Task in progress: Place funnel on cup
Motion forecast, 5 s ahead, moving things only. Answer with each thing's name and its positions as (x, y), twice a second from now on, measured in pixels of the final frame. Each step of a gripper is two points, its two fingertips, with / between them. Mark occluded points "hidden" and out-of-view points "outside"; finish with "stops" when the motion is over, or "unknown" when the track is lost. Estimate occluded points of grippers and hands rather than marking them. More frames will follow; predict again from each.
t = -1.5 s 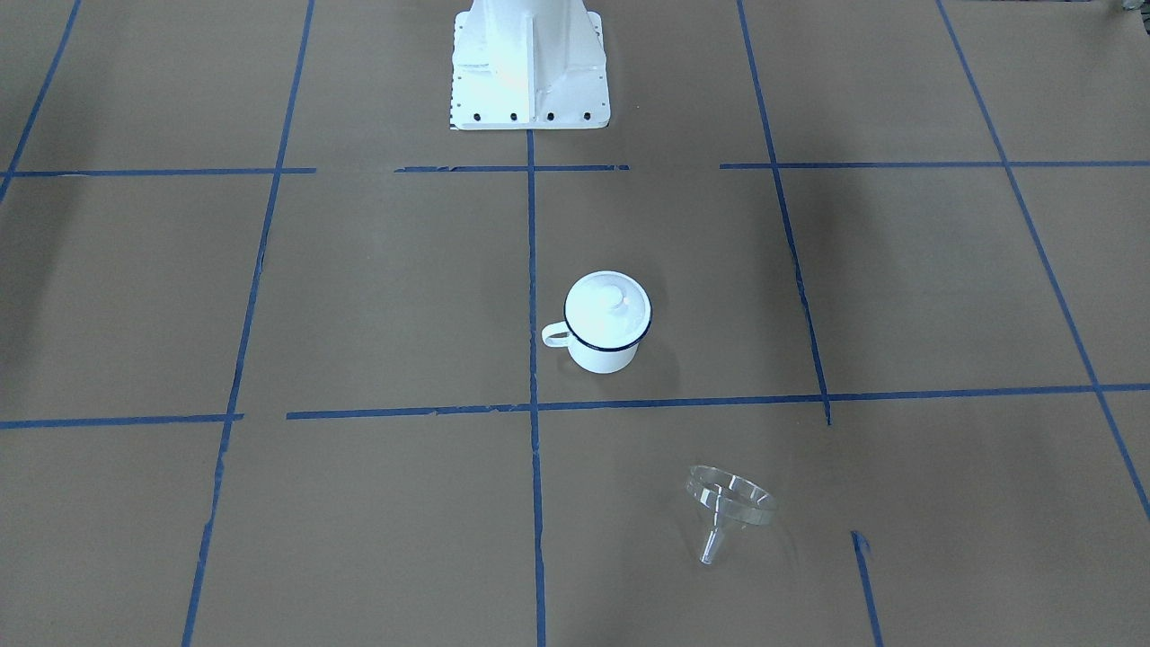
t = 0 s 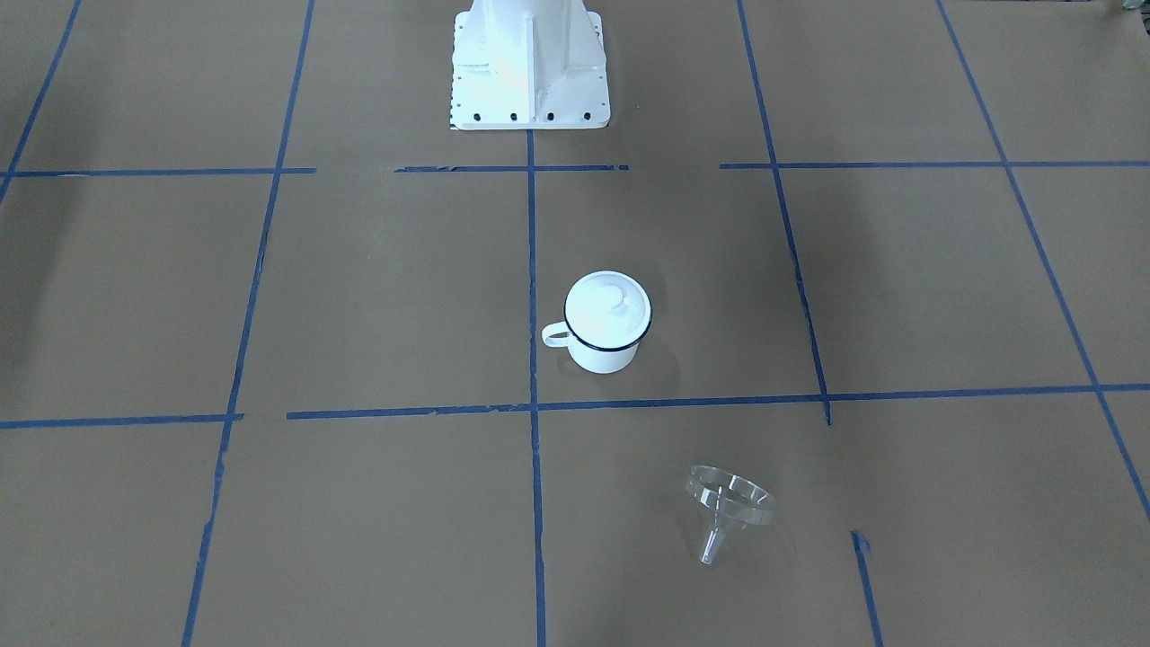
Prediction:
white round lid: (607, 306) (607, 306) (607, 306) (607, 306) (607, 306) (607, 306) (607, 306) (608, 304) (612, 296) (639, 275) (670, 252)
robot's left gripper: outside (984, 333)/(898, 310) (690, 276)/(614, 282) (645, 282)/(576, 297) (635, 288)/(570, 303) (640, 297)/(576, 312) (644, 300)/(583, 314) (632, 304)/(593, 313) (628, 292)/(602, 297) (667, 242)/(639, 247) (697, 226)/(671, 230)

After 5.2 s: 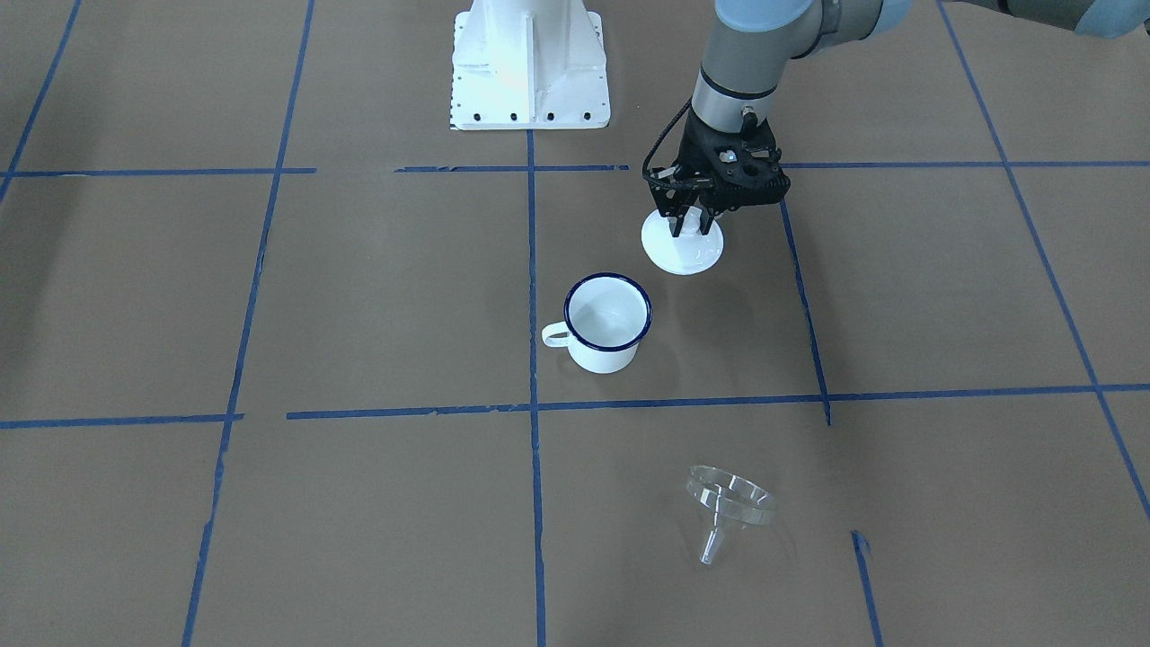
clear plastic funnel: (728, 505) (728, 505) (728, 505) (728, 505) (728, 505) (728, 505) (728, 505) (728, 505) (728, 505) (724, 497) (709, 471)
robot's left gripper: (700, 233)/(675, 235) (696, 241)/(674, 242) (689, 238)/(667, 240) (688, 238)/(664, 240) (710, 232)/(648, 234) (729, 288)/(678, 298) (737, 374)/(715, 396) (753, 453)/(741, 488) (759, 500)/(751, 534) (750, 514)/(743, 540) (742, 528)/(741, 530)

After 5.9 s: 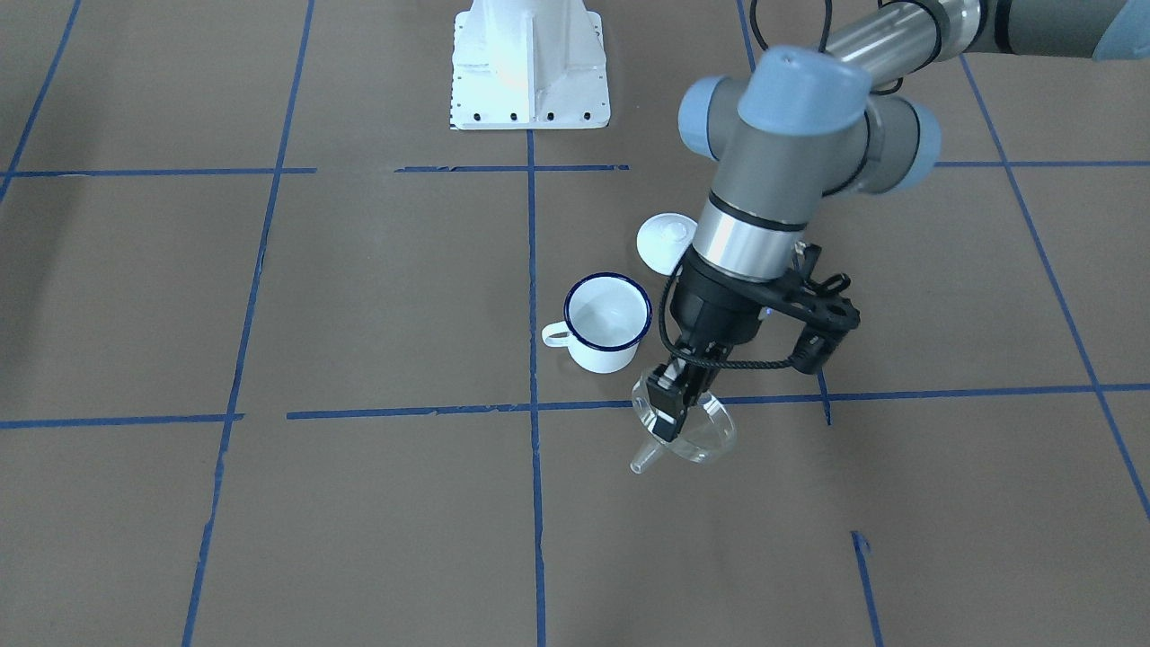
clear plastic funnel: (683, 422) (670, 341) (655, 288) (635, 297) (615, 306) stops
robot's left gripper: (668, 437)/(666, 439) (630, 322)/(627, 324) (607, 300)/(605, 302) (586, 321)/(584, 323) (581, 329)/(579, 330) (580, 332)/(577, 334) (608, 302)/(563, 320) (818, 296)/(732, 299) outside/(1113, 296) outside outside

